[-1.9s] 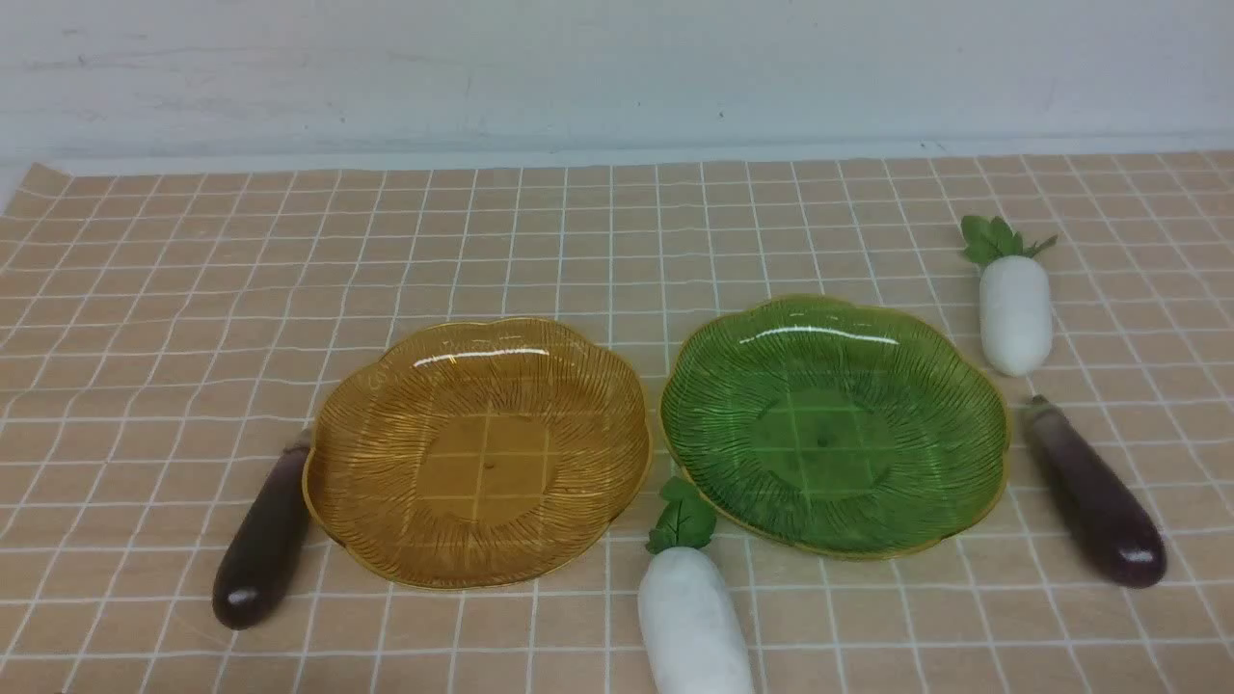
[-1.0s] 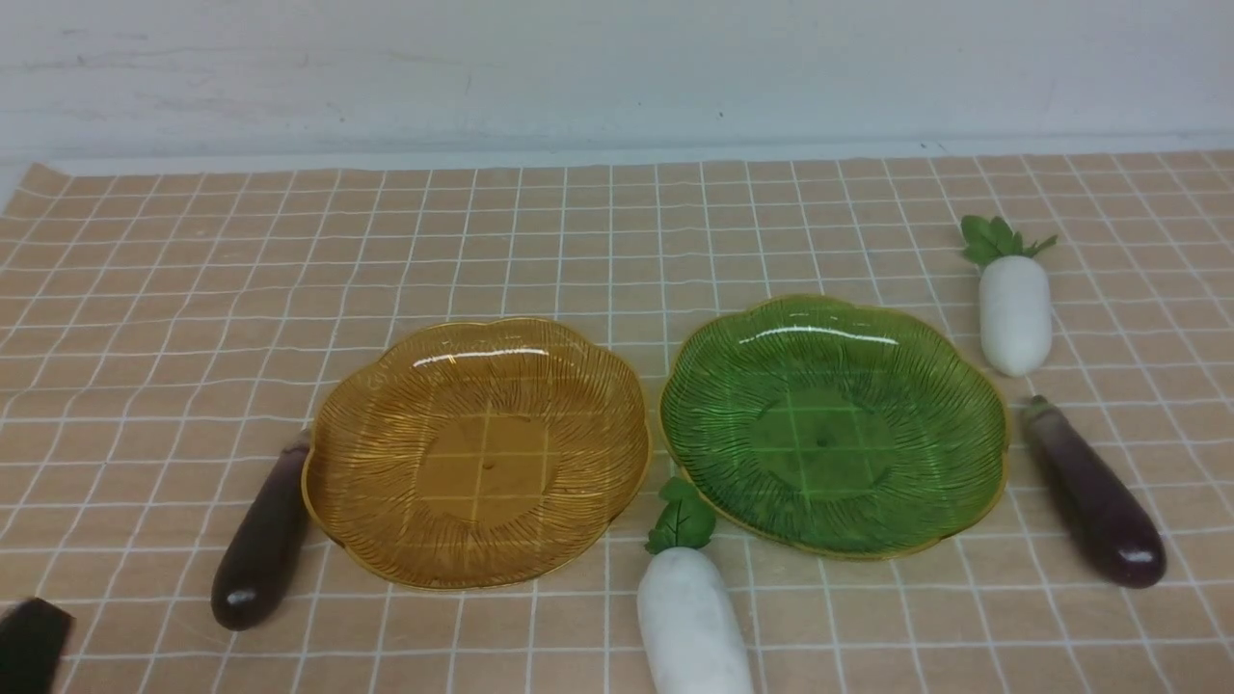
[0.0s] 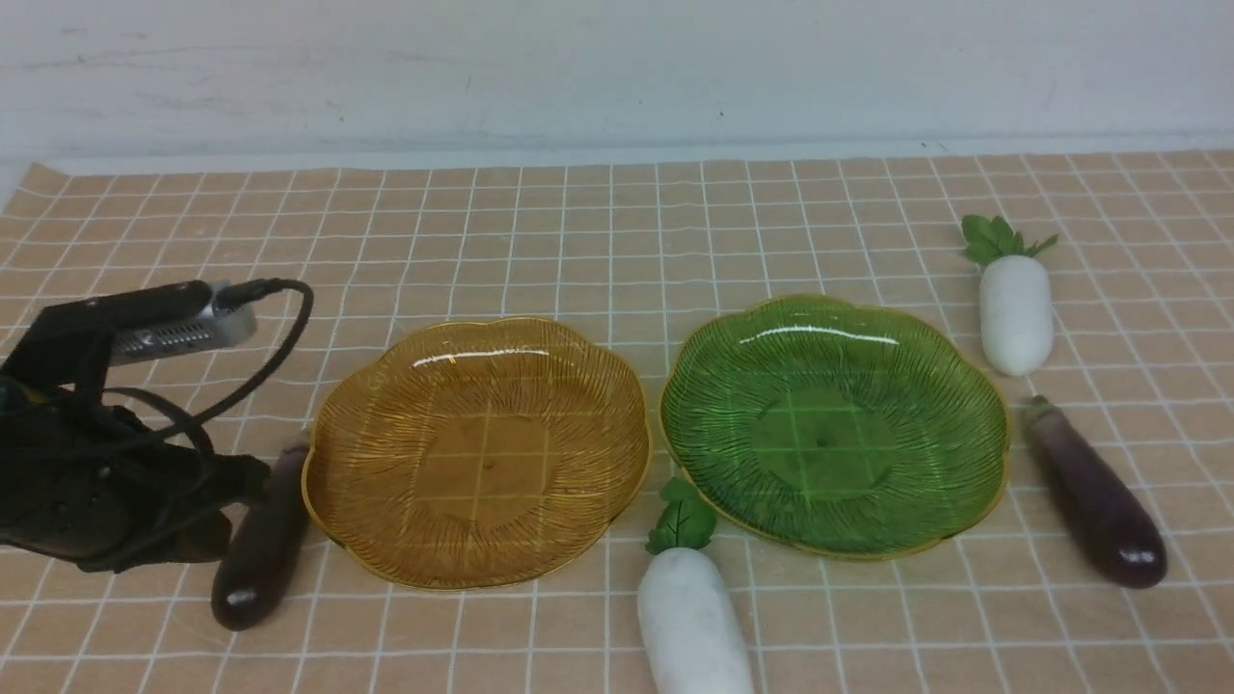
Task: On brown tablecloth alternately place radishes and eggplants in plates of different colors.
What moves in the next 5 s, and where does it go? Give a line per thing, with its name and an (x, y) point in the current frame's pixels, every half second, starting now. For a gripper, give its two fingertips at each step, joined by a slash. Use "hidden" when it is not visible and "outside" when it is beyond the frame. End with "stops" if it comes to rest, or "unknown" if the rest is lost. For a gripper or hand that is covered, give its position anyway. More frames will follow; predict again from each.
dark purple eggplant: (264, 540) (264, 540) (264, 540) (255, 544) (354, 433) (440, 401) (447, 479) (435, 475) (411, 465) (397, 466) (384, 467)
purple eggplant with green stem: (1097, 497) (1097, 497) (1097, 497) (1097, 497) (1097, 497) (1097, 497) (1105, 496) (1093, 472) (764, 324) (644, 401) (524, 478)
robot's left gripper: (221, 507)/(221, 507) (223, 528)/(301, 522) (239, 576)/(317, 571) (208, 528)/(255, 520) (407, 383)/(452, 385) (425, 475)/(470, 477) (410, 469)/(483, 474) (251, 404)/(251, 404) (210, 531)/(210, 531) (200, 545)/(200, 545) (172, 607)/(172, 607)
robot's right gripper: outside outside outside outside outside (1194, 444)/(1214, 447) (1046, 508)/(1139, 511) (1018, 335)/(1079, 345) (555, 407)/(609, 409) (697, 268)/(762, 255) (984, 259)/(1061, 268)

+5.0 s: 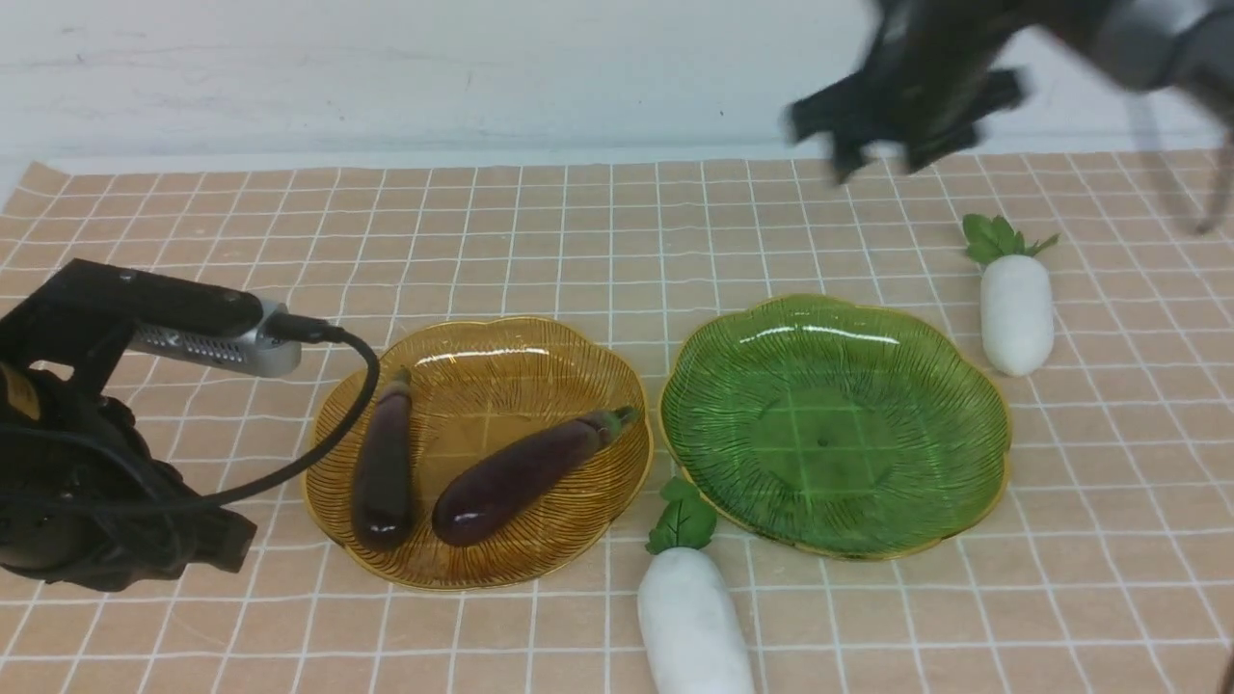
white radish with green leaves: (1012, 299) (1015, 300) (1015, 210) (979, 148) (890, 332) (874, 418) stops
white radish with green leaves: (690, 609) (690, 609) (690, 609) (690, 609) (690, 609) (690, 609) (692, 609) (701, 605) (719, 558) (747, 461) (747, 424)
robot's left gripper: (172, 607)/(172, 607) (196, 580)/(196, 580) (292, 530)/(292, 530) (578, 597)/(578, 597) (647, 599)/(666, 606) (666, 654)/(778, 670) (686, 671)/(755, 678) (722, 502)/(792, 505) (750, 405)/(819, 408) (732, 384)/(828, 387) (663, 246)/(664, 246)
robot's right gripper: (984, 259)/(1061, 268) (970, 206)/(1035, 214) (873, 318)/(944, 314) (841, 400)/(919, 389) (857, 308)/(935, 298) (994, 232)/(1076, 214) (1013, 311)/(1093, 284) (1016, 312)/(1095, 284) (1019, 312)/(1098, 282) (1046, 303)/(1124, 272) outside

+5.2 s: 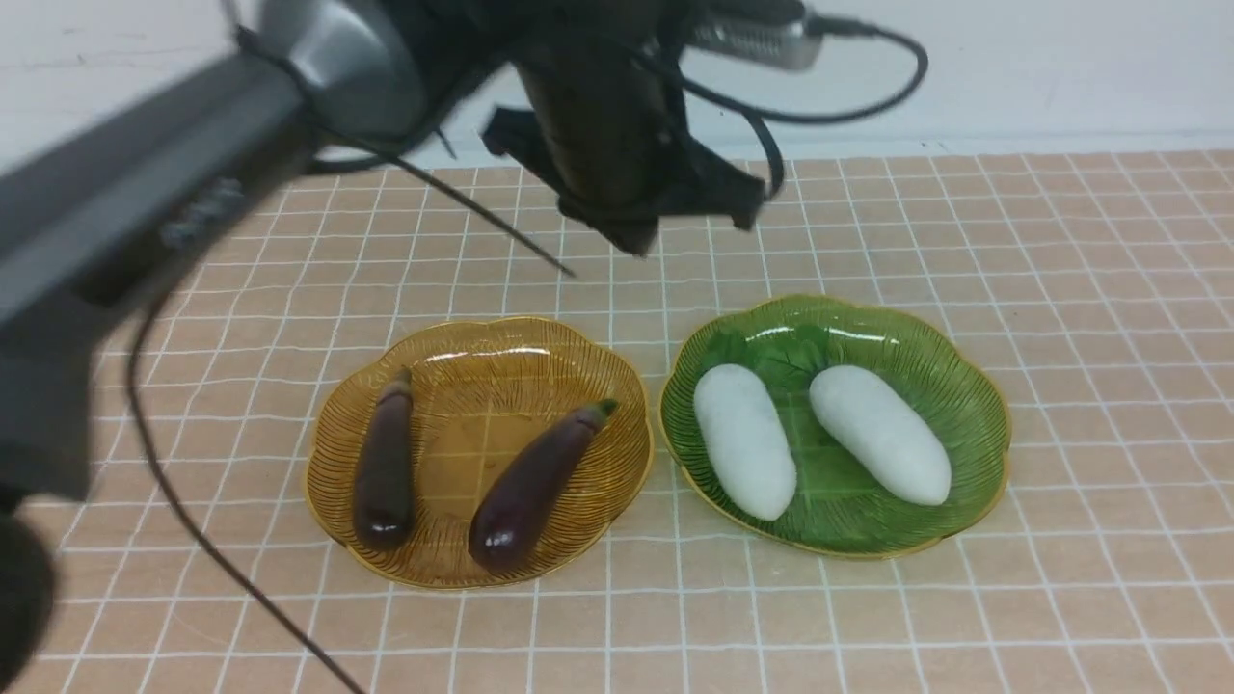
robot's left gripper: (617, 210)/(617, 210) (347, 314)/(347, 314) (166, 545)/(166, 545) outside (10, 583)/(10, 583) (85, 689)/(85, 689) outside stops

